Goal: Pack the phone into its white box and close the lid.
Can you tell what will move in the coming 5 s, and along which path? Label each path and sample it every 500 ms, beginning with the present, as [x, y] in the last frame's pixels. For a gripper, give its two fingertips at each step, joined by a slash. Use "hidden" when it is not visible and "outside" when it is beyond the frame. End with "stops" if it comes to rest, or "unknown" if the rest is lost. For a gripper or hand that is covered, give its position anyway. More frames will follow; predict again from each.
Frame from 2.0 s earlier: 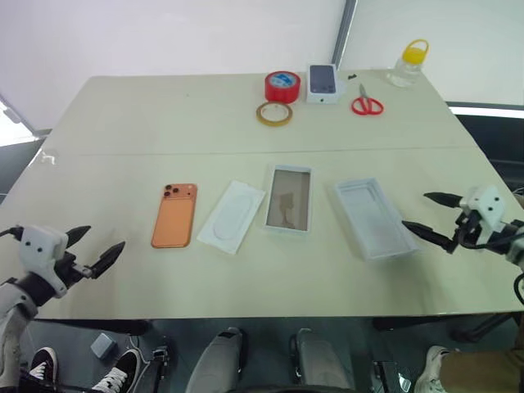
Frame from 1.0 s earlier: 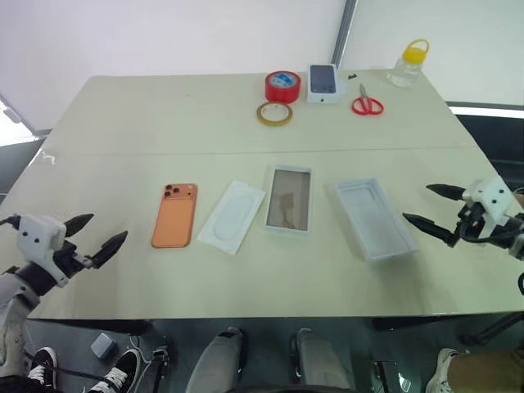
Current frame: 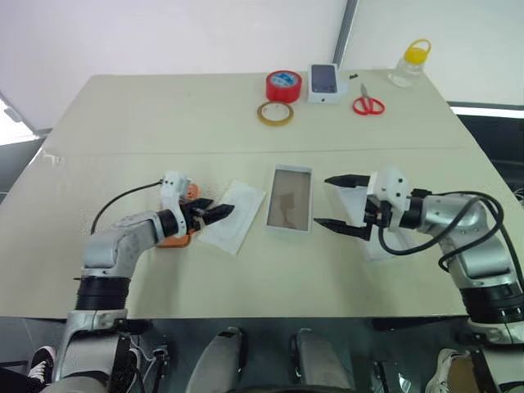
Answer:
white insert tray: [232, 217] [232, 217] [233, 214] [232, 210] [232, 190] [238, 185] [261, 195] [266, 203] [264, 213] stops
white box base with brown interior: [289, 200] [289, 200] [293, 200] [297, 201] [282, 205] [268, 212] stops
left gripper: [214, 201]/[235, 206] [236, 206]/[242, 204] [228, 208]/[232, 206] [219, 207]/[222, 203] [216, 189]/[219, 186] [222, 184]/[225, 181] [244, 193]/[247, 189] [250, 201]/[253, 197] [256, 198]/[261, 192] [187, 179]/[215, 185] [146, 174]/[178, 185]
right gripper: [324, 181]/[314, 219] [323, 179]/[313, 217] [310, 191]/[301, 224] [292, 206]/[286, 232] [277, 229]/[273, 239] [263, 231]/[261, 256] [312, 199]/[304, 229] [321, 188]/[310, 217] [318, 181]/[307, 210] [267, 190]/[265, 192] [266, 210]/[264, 212]

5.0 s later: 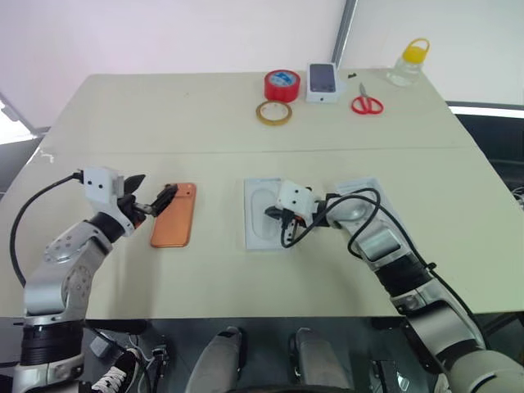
left gripper: [146, 174]/[178, 185] [147, 183]/[177, 188] [155, 211]/[161, 204] [163, 214]/[170, 206] [173, 213]/[182, 205] [176, 212]/[186, 206] [179, 215]/[186, 210] [180, 217]/[188, 211] [180, 222]/[187, 216] [185, 225]/[189, 220] [187, 225]/[192, 220]
right gripper: [266, 210]/[264, 212] [260, 204]/[258, 205] [206, 188]/[205, 190] [193, 213]/[191, 216] [193, 212]/[191, 215] [194, 212]/[193, 215] [195, 212]/[193, 215] [194, 212]/[192, 216] [194, 213]/[192, 216] [209, 216]/[208, 229] [235, 223]/[233, 253]

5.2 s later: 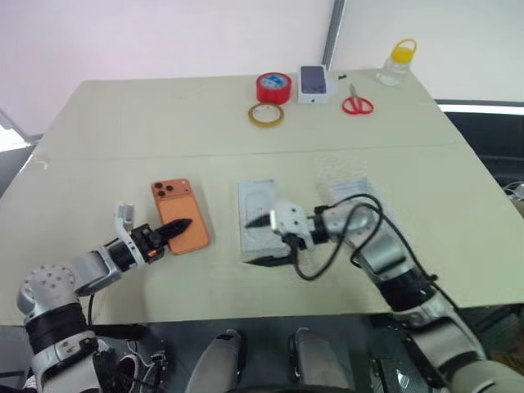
orange phone: [180, 216] [189, 210] [200, 208] [229, 198] [238, 205] [241, 210] [243, 209] [250, 210] stops
white insert tray: [260, 214] [262, 215] [257, 215] [248, 212] [249, 213] [248, 212] [247, 212] [249, 214] [249, 214] hidden hidden
white box base with brown interior: [261, 216] [262, 216] [258, 216] [248, 213] stops
left gripper: [187, 225]/[192, 220] [196, 220]/[201, 215] [206, 218]/[211, 213] [234, 209]/[240, 204] [242, 214]/[248, 209] [248, 217]/[254, 212] [252, 217]/[260, 213] [250, 215]/[261, 211] [239, 212]/[253, 208] [204, 190]/[212, 184] [209, 202]/[213, 198]
right gripper: [245, 226]/[243, 262] [258, 245]/[259, 259] [257, 246]/[257, 250] [245, 241]/[244, 252] [273, 214]/[268, 237] [292, 195]/[285, 221] [287, 193]/[280, 220] [281, 192]/[274, 219] [278, 192]/[270, 219] [276, 198]/[273, 212] [279, 202]/[277, 208]

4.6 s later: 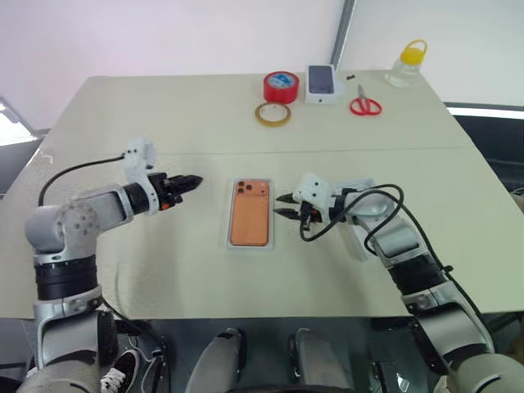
orange phone: [250, 213] [250, 213] [267, 216] [297, 221] [306, 221] [312, 221] stops
white box base with brown interior: [250, 214] [250, 214] [268, 217] [297, 222] [307, 222] [313, 222] stops
white box lid with orange phone picture: [373, 219] [373, 219] [376, 220] [380, 221] [383, 220] [385, 219] [386, 219] [388, 218] stops
left gripper: [196, 184]/[203, 179] [212, 206]/[215, 203] [239, 219]/[241, 216] [272, 227]/[274, 225] [281, 226]/[283, 224] [289, 221]/[290, 218] [281, 208]/[283, 208] [260, 200]/[264, 203] [234, 191]/[246, 206] [220, 185]/[237, 212] [220, 195]/[237, 221]
right gripper: [276, 199]/[273, 210] [279, 203]/[278, 207] [292, 210]/[291, 213] [318, 216]/[317, 218] [328, 217]/[327, 220] [335, 218]/[333, 221] [331, 204]/[329, 206] [332, 192]/[328, 202] [355, 196]/[336, 214] [377, 197]/[354, 226] [375, 213]/[353, 226]

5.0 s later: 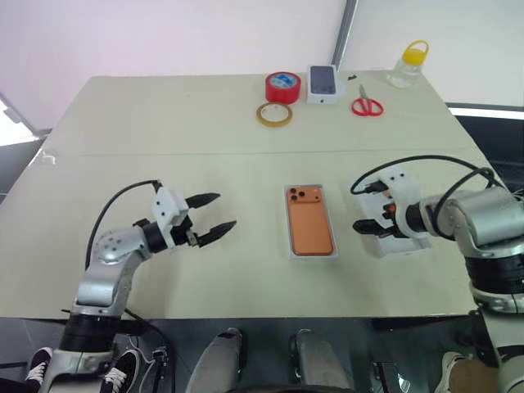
white box lid with orange phone picture: [390, 216] [390, 216] [391, 213] [357, 151] [314, 182] [271, 213] [268, 218] [275, 211] [289, 209] [298, 213] [298, 213]
left gripper: [220, 195]/[237, 221] [226, 196]/[243, 223] [227, 195]/[244, 221] [225, 189]/[244, 214] [226, 185]/[244, 207] [227, 181]/[245, 200] [247, 201]/[251, 204] [260, 203]/[261, 206] [280, 200]/[282, 202] [297, 200]/[299, 201] [264, 193]/[266, 195]
right gripper: [375, 213]/[353, 226] [370, 219]/[356, 224] [364, 218]/[360, 219] [336, 157]/[332, 157] [300, 186]/[296, 185] [265, 215]/[260, 212] [262, 215]/[256, 211] [273, 207]/[264, 199] [320, 181]/[311, 173] [339, 193]/[335, 188] [333, 194]/[331, 192]

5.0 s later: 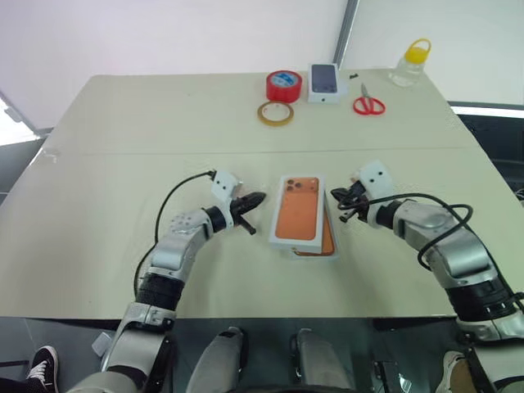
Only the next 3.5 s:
white box lid with orange phone picture: [298, 213] [307, 211] [313, 213] [316, 218] [317, 221] stops
left gripper: [264, 193]/[266, 195] [277, 203]/[279, 205] [284, 206]/[286, 209] [286, 211]/[288, 213] [283, 214]/[285, 215] [295, 187]/[297, 189] [304, 188]/[306, 190] [259, 178]/[272, 190]
right gripper: [333, 194]/[331, 192] [333, 193]/[330, 191] [334, 196]/[332, 194] [337, 203]/[336, 202] [342, 209]/[340, 207] [336, 201]/[334, 201] [323, 231]/[322, 233] [327, 199]/[319, 211]

